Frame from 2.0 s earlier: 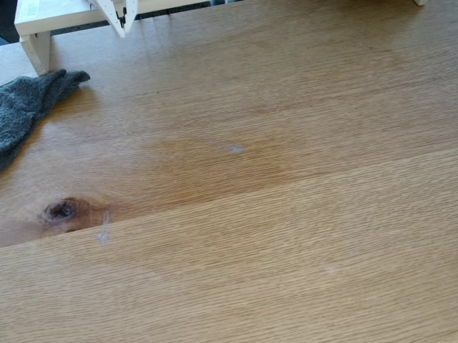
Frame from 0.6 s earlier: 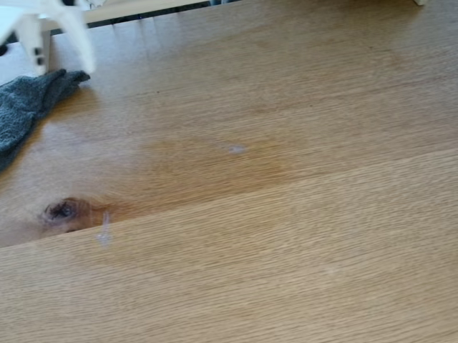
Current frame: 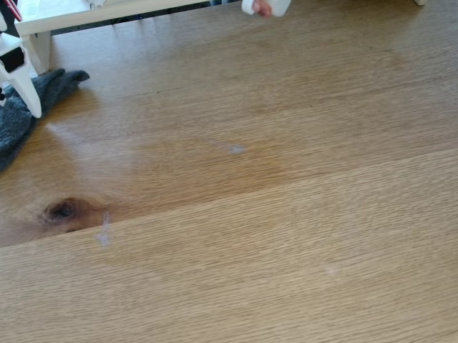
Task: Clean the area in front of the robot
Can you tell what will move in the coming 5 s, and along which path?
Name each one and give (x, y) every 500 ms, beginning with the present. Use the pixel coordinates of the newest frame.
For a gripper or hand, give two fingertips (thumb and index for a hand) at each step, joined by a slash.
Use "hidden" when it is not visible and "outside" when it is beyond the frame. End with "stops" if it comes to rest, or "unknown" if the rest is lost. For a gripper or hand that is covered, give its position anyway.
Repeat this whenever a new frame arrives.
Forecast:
dark gray sock: (27, 111) (21, 112) (221, 65) (263, 107) (236, 142) (186, 164) (281, 112) (283, 136) (173, 194) (138, 219) (103, 244)
white teleoperation handle: (268, 0) (308, 0) hidden hidden hidden hidden hidden hidden hidden hidden hidden
white robot gripper: (2, 106)/(38, 117) (6, 106)/(18, 113) (192, 65)/(208, 44) (237, 106)/(253, 83) (209, 142)/(227, 124) (161, 159)/(181, 147) (254, 112)/(268, 89) (261, 141)/(273, 119) (147, 186)/(170, 176) (112, 208)/(137, 200) (77, 231)/(104, 224)
human hand: (255, 9)/(267, 14) outside outside (457, 46)/(457, 43) (457, 71)/(457, 66) (457, 67)/(457, 63) outside (457, 89)/(457, 86) (457, 61)/(457, 54) (413, 73)/(426, 61) (367, 85)/(393, 69)

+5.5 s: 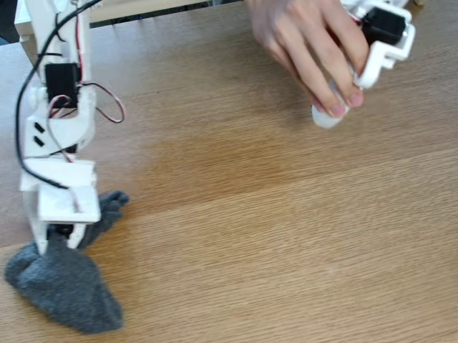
dark gray sock: (68, 269) (99, 237) (153, 238) (165, 242) (81, 244) (55, 213) (0, 143) (18, 117) (29, 113) stops
white teleoperation handle: (367, 56) hidden (457, 68) (413, 56) (379, 21) (386, 0) hidden hidden hidden hidden hidden
white robot gripper: (42, 254)/(72, 248) (64, 232)/(94, 223) (125, 231)/(149, 216) (137, 235)/(161, 218) (46, 239)/(76, 229) (25, 214)/(53, 202) (0, 146)/(0, 139) (0, 103)/(14, 106) (13, 81)/(40, 87) (78, 67)/(92, 66) (117, 52)/(122, 48)
human hand: (322, 96)/(361, 77) outside (457, 96)/(457, 89) (376, 93)/(415, 88) (334, 59)/(366, 56) (362, 0)/(390, 0) outside outside outside outside outside

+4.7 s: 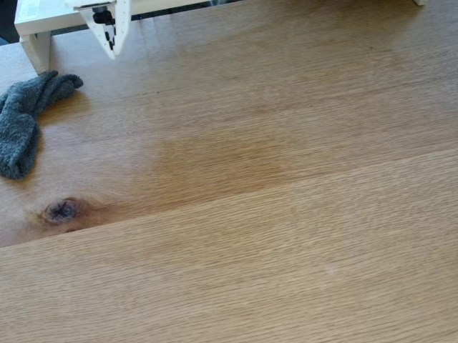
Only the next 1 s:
white robot gripper: (112, 59)/(117, 55) (119, 48)/(125, 44) (125, 39)/(131, 34)

